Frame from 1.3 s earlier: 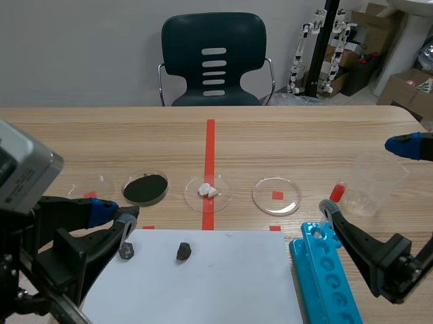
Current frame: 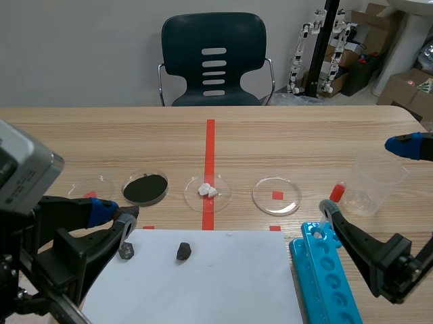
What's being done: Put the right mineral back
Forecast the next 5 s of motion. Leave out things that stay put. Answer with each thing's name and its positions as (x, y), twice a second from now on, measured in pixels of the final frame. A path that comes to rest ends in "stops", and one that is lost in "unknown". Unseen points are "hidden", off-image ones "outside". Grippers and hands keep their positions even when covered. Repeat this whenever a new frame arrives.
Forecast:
dark brown mineral rock: (127, 213) (127, 213) (126, 213) (126, 213) (135, 220) (171, 224) (214, 235) (247, 244) hidden hidden hidden
robot's left gripper: (129, 215) (129, 215) (128, 214) (128, 214) (128, 215) (170, 224) (215, 239) (249, 243) (265, 247) (262, 248) (258, 244)

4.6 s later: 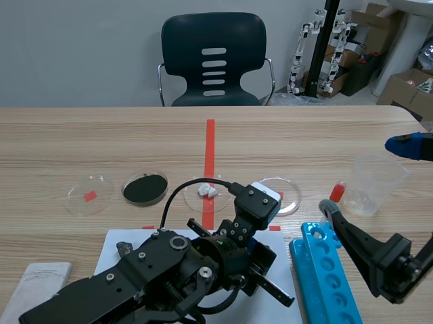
robot's left gripper: (262, 248) (257, 243) (257, 243) (254, 226) (173, 211) (91, 202) (110, 209) stops

